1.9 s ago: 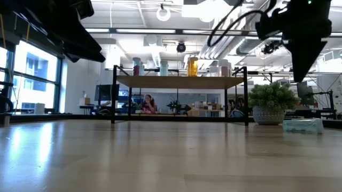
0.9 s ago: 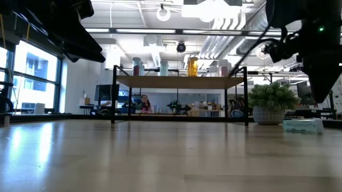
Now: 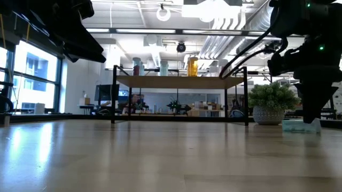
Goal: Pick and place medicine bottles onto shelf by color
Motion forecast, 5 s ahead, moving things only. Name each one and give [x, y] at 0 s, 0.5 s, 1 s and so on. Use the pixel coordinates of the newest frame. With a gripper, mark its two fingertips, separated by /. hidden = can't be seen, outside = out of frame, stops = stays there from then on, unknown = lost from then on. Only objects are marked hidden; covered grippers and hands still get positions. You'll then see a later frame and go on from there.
teal medicine bottle: [301, 126] [301, 126] [292, 125] [268, 109] [221, 71] [175, 33] [163, 39] [162, 41] [163, 41] [164, 41] [168, 39]
robot's left gripper: [105, 61]/[103, 52] [105, 61]/[103, 52] [105, 61]/[103, 52] [104, 61]/[103, 52] [113, 47]/[112, 34] [119, 36]/[118, 19] [126, 48]/[127, 29] [145, 53]/[146, 33] [161, 53]/[163, 32] [162, 49]/[162, 37] [164, 48]/[164, 38]
robot's right gripper: [306, 123]/[307, 120] [306, 131]/[308, 126] [309, 134]/[310, 131] [269, 118]/[270, 120] [212, 47]/[210, 53] [178, 34]/[175, 32] [166, 54]/[161, 45] [166, 50]/[161, 41] [167, 49]/[163, 40] [167, 49]/[163, 40] [167, 51]/[160, 36]

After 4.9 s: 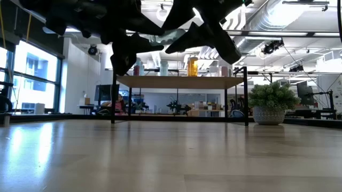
teal medicine bottle: [167, 38] [170, 42] [169, 40] [160, 31] [154, 29] [154, 25] [154, 21] [155, 21] [155, 21] [157, 22] [165, 21]
robot's left gripper: [163, 47]/[164, 36] [167, 54]/[168, 46] [168, 47]/[169, 40] [155, 49]/[156, 44] [153, 35]/[152, 30] [153, 32]/[152, 26] [153, 30]/[152, 24] [153, 29]/[152, 23] [153, 30]/[152, 24] [153, 36]/[152, 24] [137, 42]/[136, 32]
robot's right gripper: [166, 50]/[160, 37] [165, 36]/[161, 19] [167, 18]/[170, 6] outside outside/[165, 1] outside/[166, 6] [157, 8]/[162, 19] [157, 8]/[160, 16] [158, 9]/[160, 16] [160, 16]/[163, 22] [166, 12]/[169, 16]

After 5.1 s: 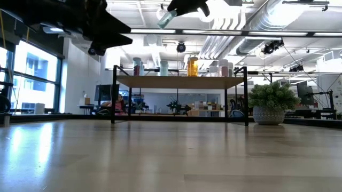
teal medicine bottle: [167, 18] [167, 38] [165, 55] [163, 63] [164, 67] stops
robot's left gripper: [134, 41]/[133, 32] [128, 45]/[127, 36] [128, 45]/[127, 36] [128, 46]/[126, 37] [127, 47]/[126, 38] [127, 47]/[126, 38] [127, 48]/[126, 38] [127, 48]/[126, 38] [127, 48]/[126, 38] [126, 50]/[125, 41] [126, 50]/[125, 41]
robot's right gripper: [168, 11]/[172, 15] [168, 30]/[172, 32] [162, 50]/[164, 50] [163, 57]/[165, 57] [163, 60]/[165, 59] [163, 60]/[166, 60] [162, 59]/[165, 59] [167, 45]/[170, 46] [187, 20]/[191, 21] [221, 35]/[227, 34] [238, 56]/[244, 53]

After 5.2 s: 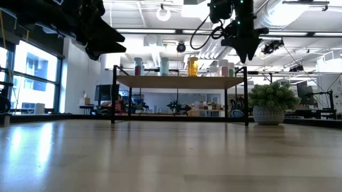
clear white-capped medicine bottle: [229, 70] [229, 70] [224, 70] [219, 69] stops
robot's left gripper: [126, 50]/[125, 41] [126, 50]/[125, 41] [126, 50]/[125, 41] [126, 50]/[125, 41] [126, 50]/[125, 41] [126, 50]/[125, 41] [126, 50]/[125, 41] [126, 50]/[125, 41] [116, 42]/[112, 32] [103, 35]/[95, 23] [96, 40]/[85, 28]
robot's right gripper: [244, 62]/[250, 60] [239, 69]/[245, 67] [230, 68]/[237, 68] [225, 68]/[232, 68] [226, 68]/[233, 68] [227, 69]/[234, 69] [227, 68]/[234, 69] [226, 65]/[233, 65] [236, 49]/[242, 50] [246, 29]/[249, 35] [254, 26]/[251, 35]

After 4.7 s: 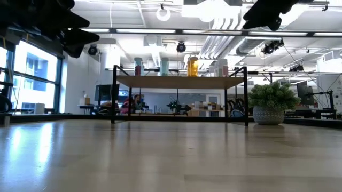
robot's left gripper: [99, 37]/[90, 25] [93, 43]/[82, 31] [82, 34]/[66, 20] [77, 29]/[60, 16] [80, 44]/[65, 35] [81, 46]/[67, 37] stops
robot's right gripper: [244, 21]/[244, 29] [266, 28]/[261, 38] [286, 35]/[277, 47] [293, 25]/[281, 37] [294, 29]/[281, 39] stops

